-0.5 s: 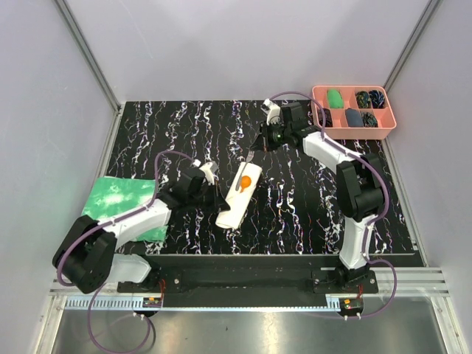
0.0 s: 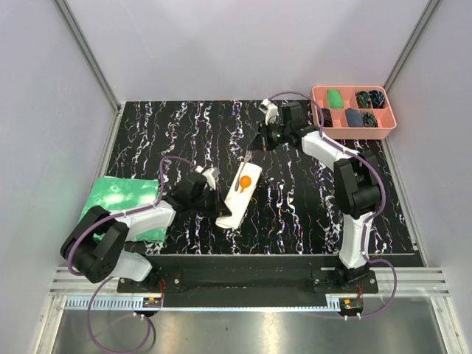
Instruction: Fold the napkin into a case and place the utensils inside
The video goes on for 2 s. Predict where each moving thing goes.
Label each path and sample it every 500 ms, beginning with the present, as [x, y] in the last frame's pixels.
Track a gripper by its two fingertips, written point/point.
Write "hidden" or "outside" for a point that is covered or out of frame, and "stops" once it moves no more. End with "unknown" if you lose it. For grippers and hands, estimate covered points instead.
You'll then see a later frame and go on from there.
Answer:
silver fork: [243, 170] [239, 183] [237, 190] [236, 196] [235, 200]
robot's left gripper: [231, 214]/[231, 214] [229, 217]/[229, 217] [227, 223]/[227, 223] [227, 222]/[228, 222] [224, 204]/[230, 204]
robot's right gripper: [249, 148]/[249, 148] [245, 161]/[245, 161] [242, 173]/[242, 173] [238, 182]/[242, 181] [244, 163]/[264, 163]

